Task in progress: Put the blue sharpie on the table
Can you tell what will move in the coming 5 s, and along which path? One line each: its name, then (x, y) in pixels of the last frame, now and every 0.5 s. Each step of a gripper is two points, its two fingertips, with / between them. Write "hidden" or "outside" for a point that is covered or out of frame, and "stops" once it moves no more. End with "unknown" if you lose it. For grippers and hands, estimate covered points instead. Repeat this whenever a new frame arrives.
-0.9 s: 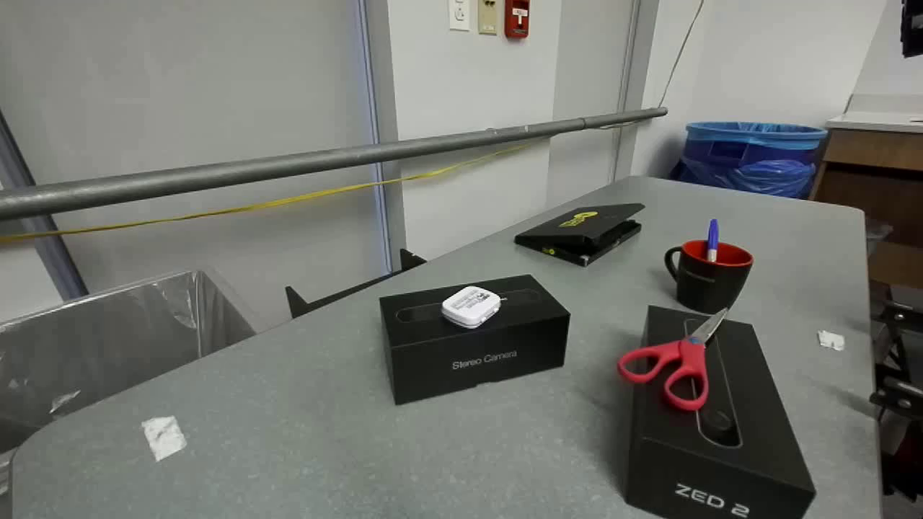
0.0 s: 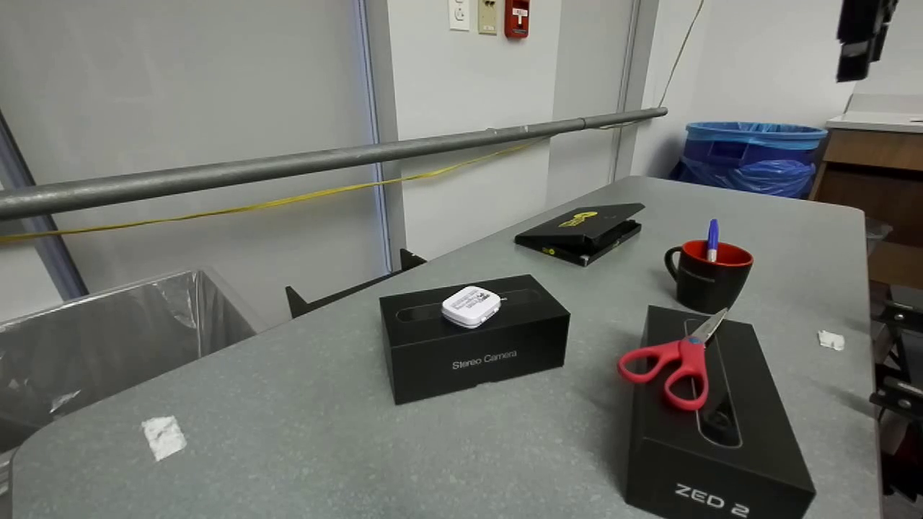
blue-capped sharpie marker: (711, 258) (711, 258) (711, 258) (711, 258) (711, 258) (711, 258) (711, 258) (712, 258) (713, 257) (709, 243) (681, 205)
gripper: (865, 59)/(850, 77) (764, 149)/(731, 170) (755, 153)/(720, 173) (727, 181)/(683, 197) (735, 194)/(687, 209) (742, 200)/(694, 216) (738, 209)/(688, 223) (720, 226)/(681, 234) (703, 233)/(693, 235) (698, 212)/(689, 213) (673, 170)/(664, 170)

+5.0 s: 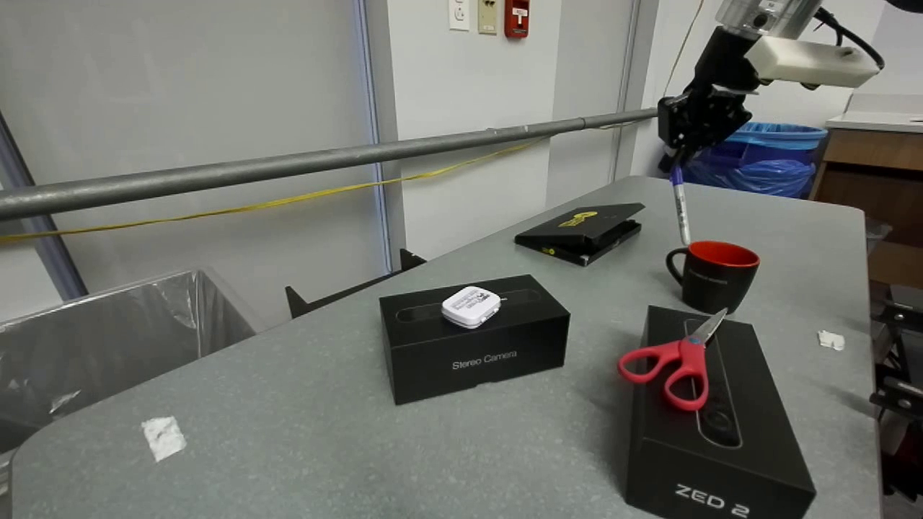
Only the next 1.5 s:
blue-capped sharpie marker: (681, 205) (609, 253) (587, 265) (586, 281)
gripper: (673, 170)/(664, 170) (598, 224)/(590, 223) (576, 239)/(568, 240) (575, 258)/(566, 260)

